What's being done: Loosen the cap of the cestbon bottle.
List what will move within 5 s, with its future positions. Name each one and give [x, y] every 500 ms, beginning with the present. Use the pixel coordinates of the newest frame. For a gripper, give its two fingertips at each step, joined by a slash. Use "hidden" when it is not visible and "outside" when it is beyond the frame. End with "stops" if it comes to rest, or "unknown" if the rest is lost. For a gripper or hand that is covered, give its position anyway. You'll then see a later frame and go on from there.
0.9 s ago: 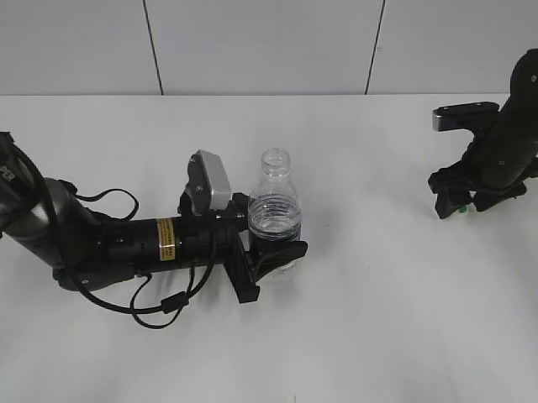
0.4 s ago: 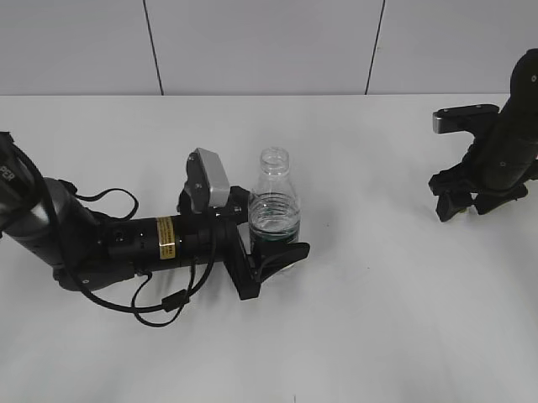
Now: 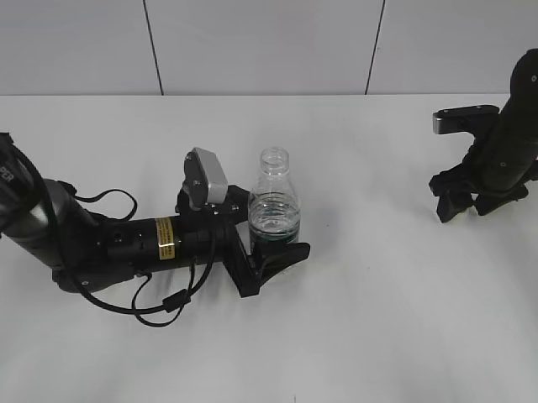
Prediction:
robot's left gripper: [289, 212]/[306, 244] [291, 191]/[309, 224] [296, 148]/[315, 182] [296, 96]/[318, 127] [233, 1]/[271, 17] [135, 5]/[184, 12] [47, 23]/[101, 21] outside/[4, 66] outside outside outside
robot's right gripper: [443, 219]/[474, 212] [445, 219]/[472, 212] [446, 219]/[472, 213] [446, 220]/[473, 214] [452, 202]/[479, 196] [478, 166]/[509, 160] [496, 177]/[529, 173] [500, 174]/[533, 169] stops

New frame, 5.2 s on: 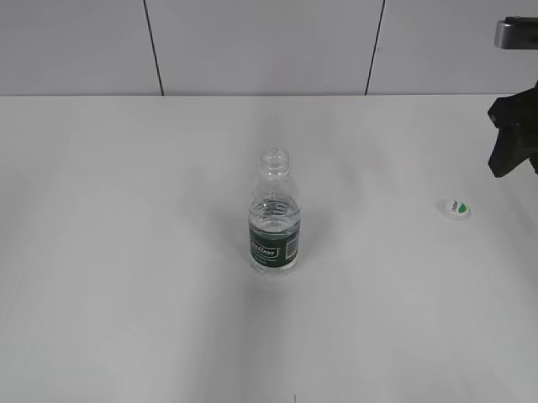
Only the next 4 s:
robot's right gripper: [498, 171]/[531, 167] [504, 161]/[536, 157] [526, 136]/outside outside outside stops

